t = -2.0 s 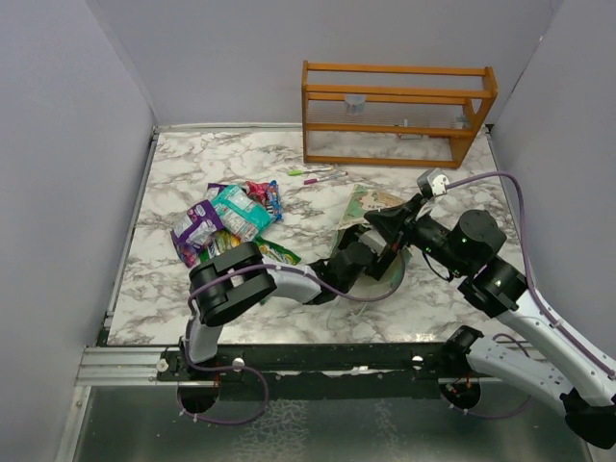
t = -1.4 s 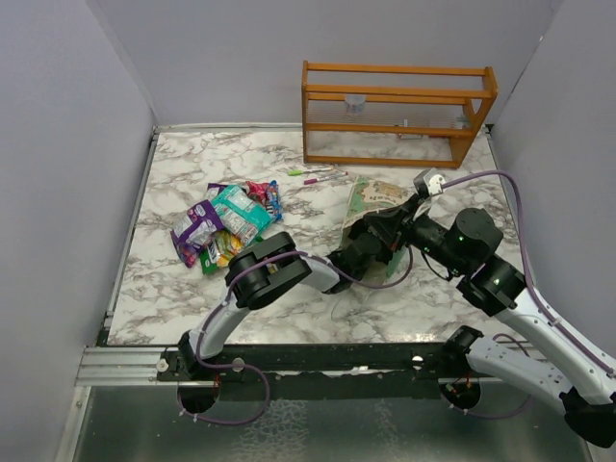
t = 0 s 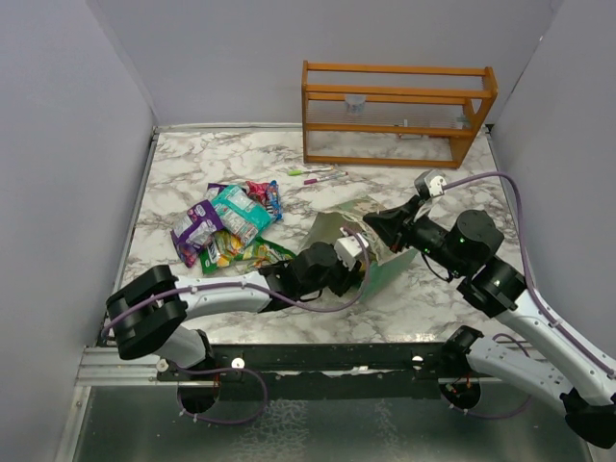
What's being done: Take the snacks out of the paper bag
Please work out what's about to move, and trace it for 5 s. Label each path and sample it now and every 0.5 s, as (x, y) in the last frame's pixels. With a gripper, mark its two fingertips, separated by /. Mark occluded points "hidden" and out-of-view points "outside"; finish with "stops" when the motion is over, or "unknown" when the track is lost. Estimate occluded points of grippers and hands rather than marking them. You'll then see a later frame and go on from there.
green printed paper bag: (360, 248) (370, 243) (382, 241) (386, 247) (383, 250) (372, 249) (363, 250) (382, 251) (436, 253) (512, 251) (423, 240)
green Fox's candy packet: hidden (353, 231) (322, 208) (275, 197) (246, 226) (226, 246) stops
robot's left gripper: (355, 269)/(360, 274) (340, 267)/(345, 273) (308, 223)/(315, 230) (246, 218)/(256, 219) (232, 253)/(239, 251) (223, 243)/(253, 233) (219, 232)/(251, 224) (221, 227)/(254, 221) (216, 214)/(251, 209) (180, 161)/(225, 159) (207, 176)/(250, 178)
robot's right gripper: (365, 214)/(366, 214) (373, 212)/(374, 211) (387, 208)/(388, 207) (386, 208)/(387, 208) (380, 212)/(381, 212) (372, 180)/(373, 179) (424, 198)/(425, 197) (449, 198)/(450, 198) (451, 199)/(474, 200) (487, 189)/(521, 189) (412, 176)/(438, 169)

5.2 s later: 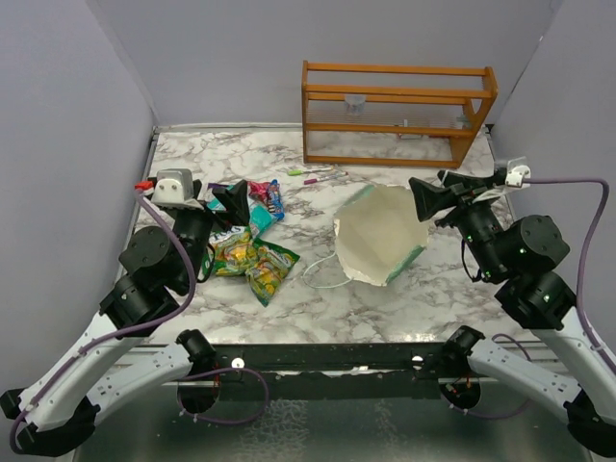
green printed paper bag: (380, 234) (360, 228) (338, 244) (337, 244) (336, 244) (337, 247) (344, 255) (356, 258) (356, 262) (368, 260) (370, 260)
robot's left gripper: (204, 179)/(247, 181) (230, 180)/(271, 186) (269, 206)/(304, 216) (266, 204)/(302, 215) (259, 209)/(295, 220) (251, 208)/(288, 218) (243, 204)/(282, 213) (241, 203)/(279, 211) (240, 203)/(279, 211) (238, 202)/(278, 210) (233, 196)/(273, 205)
robot's right gripper: (413, 176)/(439, 170) (401, 190)/(430, 184) (360, 214)/(385, 193) (352, 315)/(347, 279) (341, 319)/(335, 303) (334, 279)/(334, 278) (357, 204)/(359, 203) (367, 199)/(368, 198) (388, 197)/(389, 197) (407, 205)/(412, 204) (387, 209)/(422, 198)

